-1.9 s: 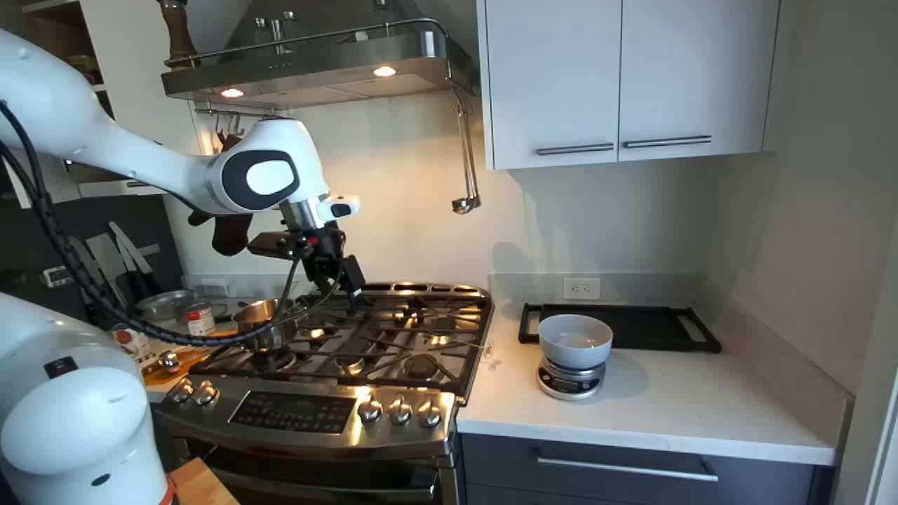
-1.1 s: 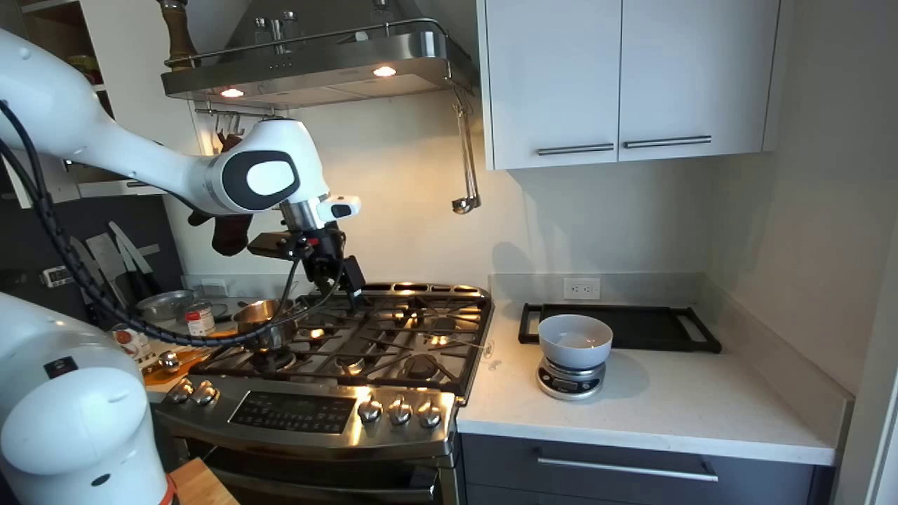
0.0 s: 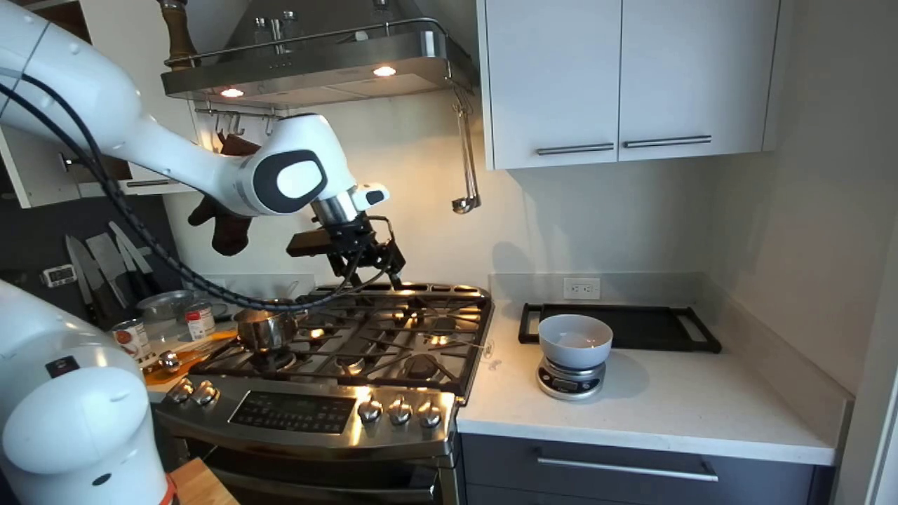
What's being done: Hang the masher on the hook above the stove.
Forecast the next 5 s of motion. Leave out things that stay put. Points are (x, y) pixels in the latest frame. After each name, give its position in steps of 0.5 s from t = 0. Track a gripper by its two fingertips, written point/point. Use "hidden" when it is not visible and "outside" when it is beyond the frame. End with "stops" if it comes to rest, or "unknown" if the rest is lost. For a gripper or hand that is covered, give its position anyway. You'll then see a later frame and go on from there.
gripper: (398, 288)/(362, 292) (433, 283)/(395, 293) (446, 286)/(411, 301) (460, 285)/(428, 303) (461, 286)/(429, 304) (472, 298)/(445, 316) (479, 312)/(457, 331) (481, 324)/(468, 336) (480, 333)/(472, 341) (480, 340)/(473, 347) (481, 343)/(475, 349)

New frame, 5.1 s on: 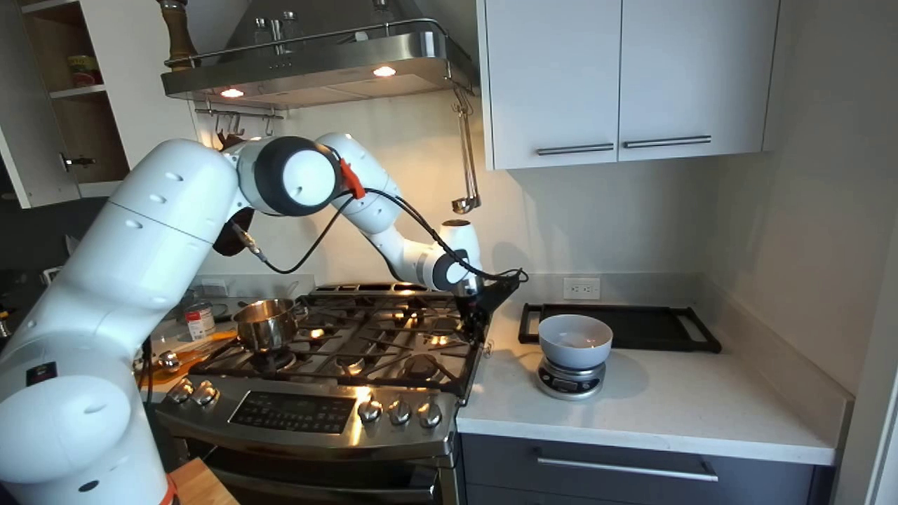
metal potato masher: (445, 339) (447, 339) (449, 333) (447, 318) (414, 295) (367, 267) (338, 248) (322, 218) (311, 213) (308, 206) (307, 191)
gripper: (481, 342)/(475, 349) (484, 344)/(478, 352) (482, 348)/(482, 349) (477, 332)/(477, 332) (435, 308)/(434, 308) (385, 288)/(384, 289) (353, 270)/(352, 270) (338, 240)/(337, 240) (321, 237)/(320, 237) (323, 234)/(322, 235) (336, 208)/(335, 209)

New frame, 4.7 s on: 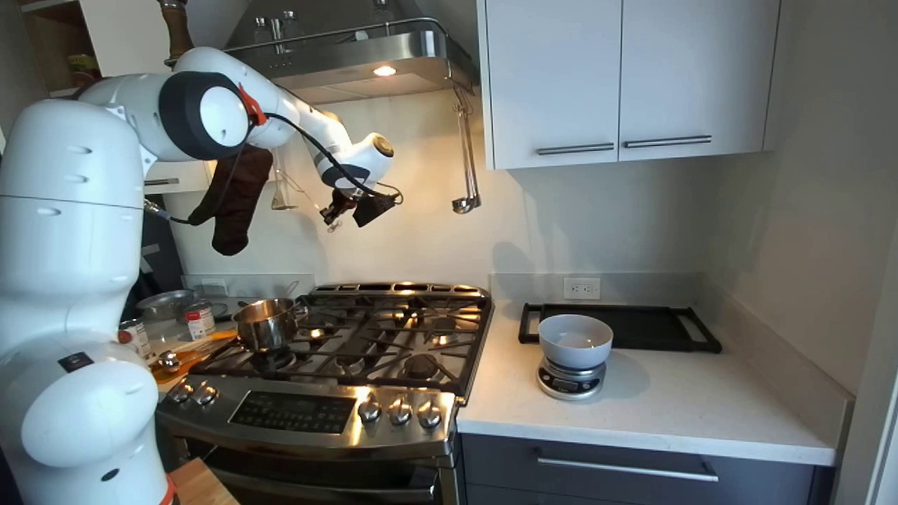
metal potato masher: (310, 201) (304, 184) (298, 166) hidden hidden hidden hidden hidden hidden hidden hidden
gripper: (328, 224)/(327, 224) (338, 195)/(338, 196) (322, 186)/(321, 187) (316, 181)/(316, 182) (302, 183)/(301, 183) (290, 178)/(289, 179) (283, 181)/(282, 181) (279, 183)/(278, 184) (278, 181)/(277, 182) (277, 182)/(277, 182) (274, 188)/(273, 189)

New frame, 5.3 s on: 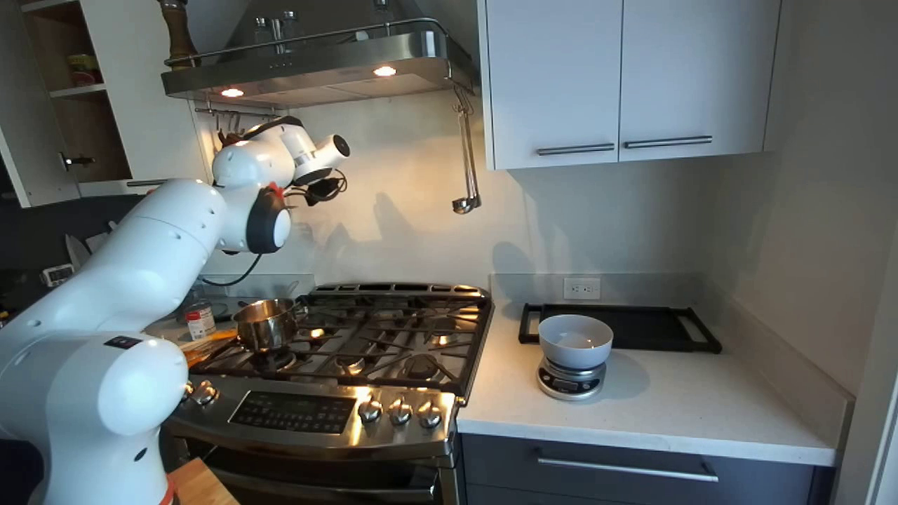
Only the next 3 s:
gripper: (273, 191)/(271, 192) (277, 190)/(266, 198) (297, 193)/(279, 201) (303, 193)/(280, 196) (313, 207)/(287, 209) (317, 229)/(291, 233) (294, 237)/(264, 241)

